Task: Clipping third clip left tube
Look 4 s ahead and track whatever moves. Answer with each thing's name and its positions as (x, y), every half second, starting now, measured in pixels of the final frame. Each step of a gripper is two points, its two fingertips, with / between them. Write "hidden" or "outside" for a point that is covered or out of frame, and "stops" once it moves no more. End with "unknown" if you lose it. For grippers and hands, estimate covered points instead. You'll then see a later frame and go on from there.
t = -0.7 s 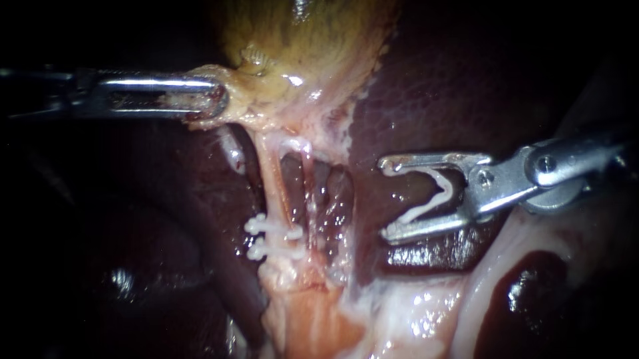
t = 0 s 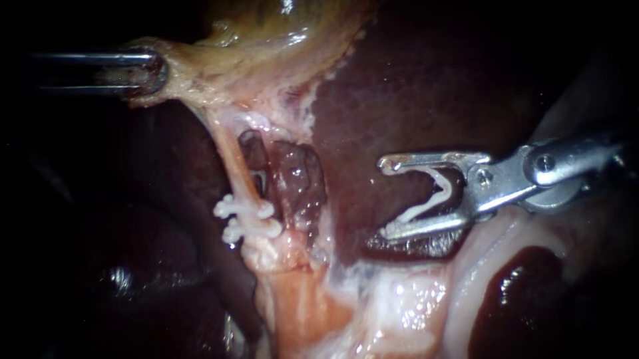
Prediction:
white surgical clip: (422, 194) (377, 195) (332, 196) (292, 195) (246, 181) (228, 158) stops
yellow-green gallbladder: (268, 48) (272, 49) (276, 51) (280, 52) stops
pink tissue tube: (238, 177) (240, 177) (243, 177) (245, 177) (242, 177) (249, 174) stops
left gripper: (167, 73)/(162, 65) (172, 73)/(167, 65) (178, 73)/(173, 65) (183, 73)/(178, 65) stops
right gripper: (379, 164)/(381, 235) (338, 165)/(335, 233) (296, 166)/(289, 230) (259, 167)/(248, 226) (215, 156)/(202, 209) (193, 134)/(178, 186) (187, 137)/(175, 175) (184, 146)/(177, 169) (184, 151)/(182, 164)

